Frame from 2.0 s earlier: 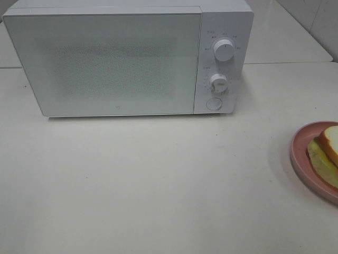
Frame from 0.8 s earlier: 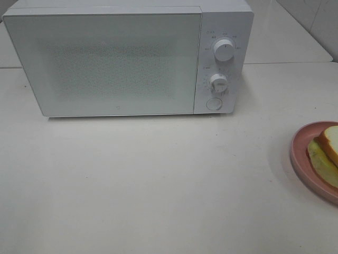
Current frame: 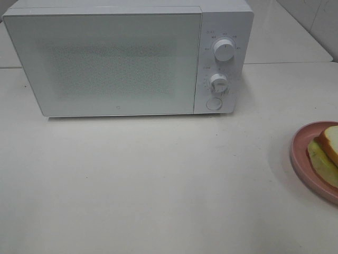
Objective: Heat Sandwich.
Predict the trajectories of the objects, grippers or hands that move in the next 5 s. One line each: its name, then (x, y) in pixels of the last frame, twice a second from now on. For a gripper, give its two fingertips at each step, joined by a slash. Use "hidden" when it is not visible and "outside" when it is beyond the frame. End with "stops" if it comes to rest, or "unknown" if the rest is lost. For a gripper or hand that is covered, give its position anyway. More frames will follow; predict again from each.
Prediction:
black robot gripper: outside outside (309, 55)/(312, 57) (284, 75)/(287, 77) (252, 98)/(255, 99) (235, 109)/(238, 111) (233, 110)/(236, 111) (243, 100)/(245, 103) (239, 107)/(241, 110) (235, 113)/(236, 116) (228, 114)/(229, 117)

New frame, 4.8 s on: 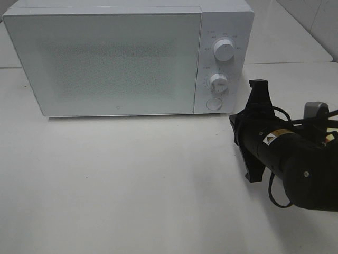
white microwave door: (108, 65) (108, 65) (108, 65) (108, 65) (108, 67) (92, 92) (62, 118) (47, 127) stops
black robot gripper: (232, 117)/(233, 120) (222, 110)/(223, 113) (216, 105)/(216, 107) (214, 103)/(214, 106) (213, 102)/(213, 105) (212, 102)/(213, 105) (211, 101)/(212, 104) (212, 105)/(212, 108) (211, 115)/(212, 118) (214, 138)/(217, 141) (229, 165)/(237, 166)

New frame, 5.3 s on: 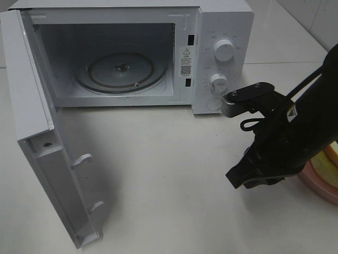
pink plate with sandwich: (336, 161) (336, 161) (336, 161) (336, 161) (336, 161) (336, 161) (336, 166) (337, 161) (337, 154) (337, 144) (336, 141)
black robot gripper: (247, 183)/(259, 181) (277, 168)/(295, 160) (277, 168)/(309, 156) (278, 175)/(311, 160) (275, 183)/(309, 167) (278, 187)/(309, 171) (292, 182)/(300, 176) (303, 182)/(308, 175) (312, 177)/(317, 171) (322, 169)/(326, 163) (324, 169)/(327, 163)

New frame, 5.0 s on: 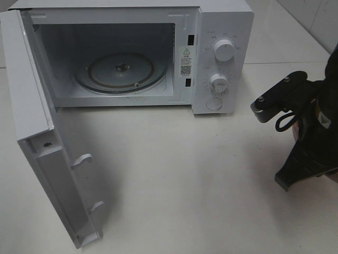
pink plate with sandwich: (336, 141) (326, 143) (303, 140) (274, 134) (245, 128) (220, 123) (201, 117) (185, 116) (160, 115) (138, 104) (128, 90)
black robot gripper: (324, 169)/(327, 163) (317, 169)/(320, 162) (306, 167)/(309, 160) (288, 158)/(290, 151) (270, 150)/(272, 142) (252, 142)/(254, 134) (236, 135)/(238, 128) (222, 133)/(224, 125) (195, 130)/(197, 123) (169, 118)/(171, 111) (155, 103)/(156, 97)

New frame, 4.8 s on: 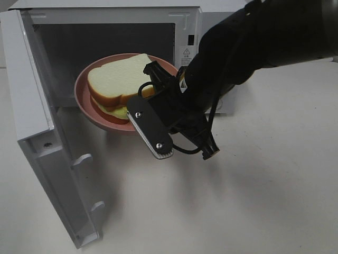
pink plate with sandwich: (129, 92) (127, 86) (122, 81) (117, 77) (118, 72) (118, 66) (118, 67) stops
black robot gripper: (157, 106)/(159, 99) (151, 99)/(153, 93) (143, 94)/(144, 88) (135, 89)/(136, 83) (132, 84)/(133, 80) (128, 79)/(129, 74) (127, 79)/(128, 74) (127, 86)/(128, 69) (133, 89)/(134, 70) (145, 101)/(147, 79) (168, 119)/(173, 96)

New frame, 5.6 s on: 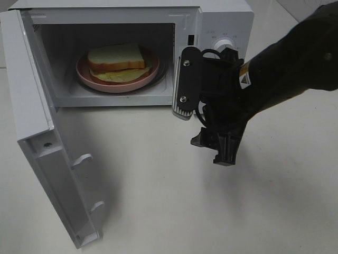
black robot gripper: (194, 142)/(203, 117) (237, 160)/(250, 137) (280, 177)/(296, 157) outside outside outside outside outside outside outside outside

